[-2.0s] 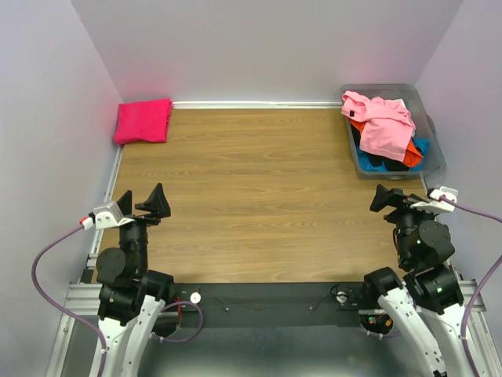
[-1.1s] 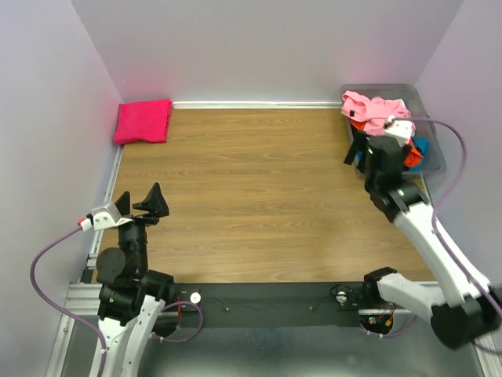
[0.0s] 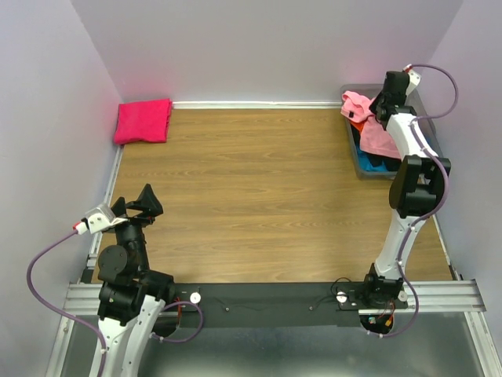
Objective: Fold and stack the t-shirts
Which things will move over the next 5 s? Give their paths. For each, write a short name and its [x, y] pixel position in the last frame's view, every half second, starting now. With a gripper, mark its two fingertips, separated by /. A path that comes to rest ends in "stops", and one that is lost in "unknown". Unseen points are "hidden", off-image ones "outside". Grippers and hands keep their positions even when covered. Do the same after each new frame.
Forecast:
light pink t-shirt: [382, 124] [373, 112] [305, 141] [235, 196] [223, 204] [217, 209] [222, 203] [252, 194] [258, 186] [262, 178] [264, 172]
robot's left gripper: [124, 197]/[148, 184] [124, 197]/[148, 184] [129, 188]/[155, 178] [144, 184]/[169, 174] [183, 190]/[206, 182] [202, 204]/[224, 197] [210, 210]/[233, 205] [218, 211]/[240, 207] [217, 215]/[233, 210] [238, 166]/[246, 165] [216, 159]/[237, 155]
robot's right gripper: [377, 106]/[378, 106] [361, 80]/[361, 80] [246, 132]/[246, 132] [204, 203]/[216, 194] [264, 164]/[275, 163] [254, 158]/[258, 158] [286, 128]/[286, 128] [327, 164]/[327, 164] [335, 164]/[335, 164] [339, 181]/[339, 181] [334, 187]/[334, 187]

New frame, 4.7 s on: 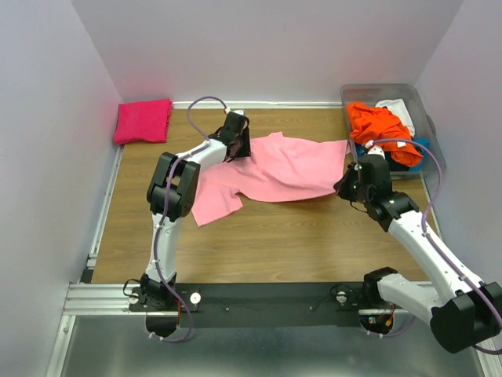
light pink t-shirt: [263, 173] [264, 172] [266, 171] [266, 171] [266, 171] [261, 168] [238, 144] [225, 147] [239, 197] [261, 224] [261, 215]
robot's left gripper: [238, 153]/[250, 152] [200, 168]/[218, 160] [185, 213]/[199, 203] [184, 217]/[198, 209] [190, 212]/[194, 210] [187, 204]/[187, 204] [125, 88]/[125, 88] [10, 109]/[10, 109] [84, 80]/[84, 80] [184, 131]/[184, 131] [192, 126]/[192, 126]
robot's right gripper: [336, 185]/[336, 185] [333, 188]/[333, 188] [332, 188]/[332, 188] [333, 190]/[333, 190] [333, 193]/[333, 193] [334, 187]/[334, 187] [351, 110]/[351, 110] [420, 105]/[420, 105] [386, 112]/[386, 112] [337, 152]/[337, 152] [340, 141]/[340, 141]

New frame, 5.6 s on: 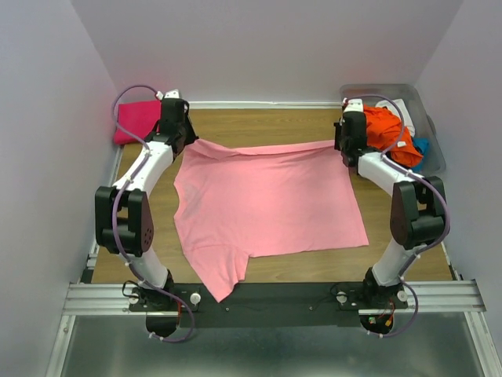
light pink t-shirt: [262, 205] [262, 211] [262, 216] [262, 217] [262, 217] [262, 217] [260, 215] [254, 209] [246, 202] stops
robot's left gripper: [191, 135]/[191, 135] [189, 152]/[189, 152] [186, 170]/[186, 170] [191, 205]/[191, 205] [176, 203]/[191, 189] [172, 180]/[182, 171] [181, 173]/[184, 171] [169, 162]/[169, 162] [156, 153]/[174, 140] [175, 175]/[193, 167] [174, 183]/[193, 174]
robot's right gripper: [343, 136]/[343, 136] [345, 146]/[345, 146] [347, 165]/[347, 165] [347, 176]/[347, 176] [337, 172]/[352, 175] [323, 167]/[336, 169] [322, 175]/[333, 178] [319, 167]/[330, 170] [322, 152]/[334, 156] [329, 166]/[336, 168] [329, 174]/[336, 176]

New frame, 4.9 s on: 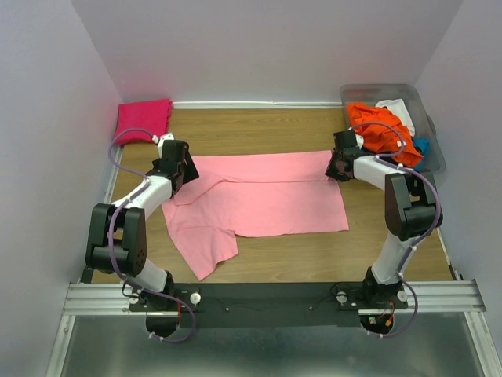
robot's left gripper: [174, 180]/[193, 172] [174, 183]/[192, 175] [174, 183]/[192, 175] [162, 185]/[182, 174] [166, 201]/[185, 188] [191, 192]/[207, 186] [196, 192]/[211, 190] [195, 194]/[206, 193] [197, 183]/[199, 183] [192, 167]/[204, 168] [189, 169]/[207, 164]
robot's right gripper: [329, 174]/[336, 176] [334, 174]/[336, 175] [340, 176]/[348, 178] [312, 166]/[321, 168] [284, 171]/[293, 173] [286, 182]/[294, 184] stops

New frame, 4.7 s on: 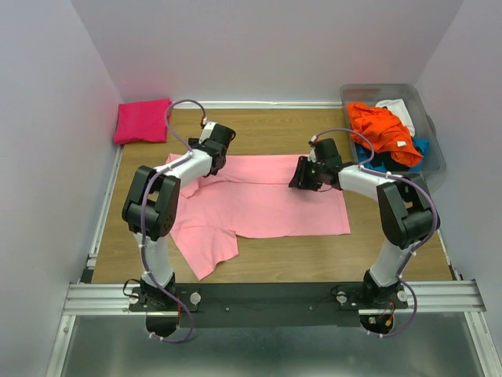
robot's left gripper: [188, 164]/[204, 165] [197, 191]/[213, 186] [199, 198]/[215, 184] [195, 193]/[209, 179] [190, 166]/[206, 153] [187, 155]/[204, 142] [196, 183]/[205, 176] [202, 183]/[208, 178] [205, 181]/[207, 180] [209, 182]/[209, 182] [218, 187]/[218, 187]

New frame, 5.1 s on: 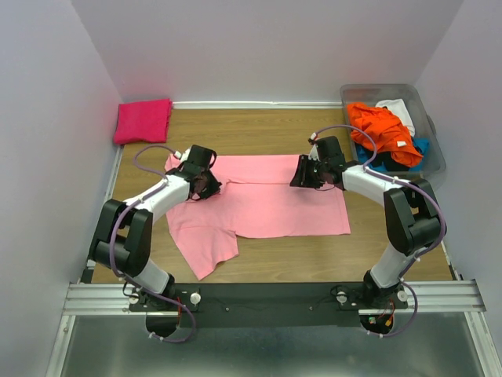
robot's left gripper: [219, 191]/[219, 191] [208, 195]/[224, 182] [171, 200]/[189, 186] [175, 195]/[193, 184] [181, 199]/[198, 189] [187, 197]/[200, 190] [189, 195]/[194, 191] [186, 208]/[189, 206] [172, 204]/[187, 192] [175, 166]/[182, 160] [176, 165]/[179, 161]
robot's right gripper: [290, 184]/[299, 185] [289, 186]/[298, 186] [259, 183]/[265, 184] [233, 192]/[237, 194] [223, 194]/[227, 196] [220, 195]/[223, 196] [222, 196]/[222, 196] [225, 197]/[225, 197] [232, 192]/[238, 193] [294, 156]/[300, 158] [310, 158]/[316, 160]

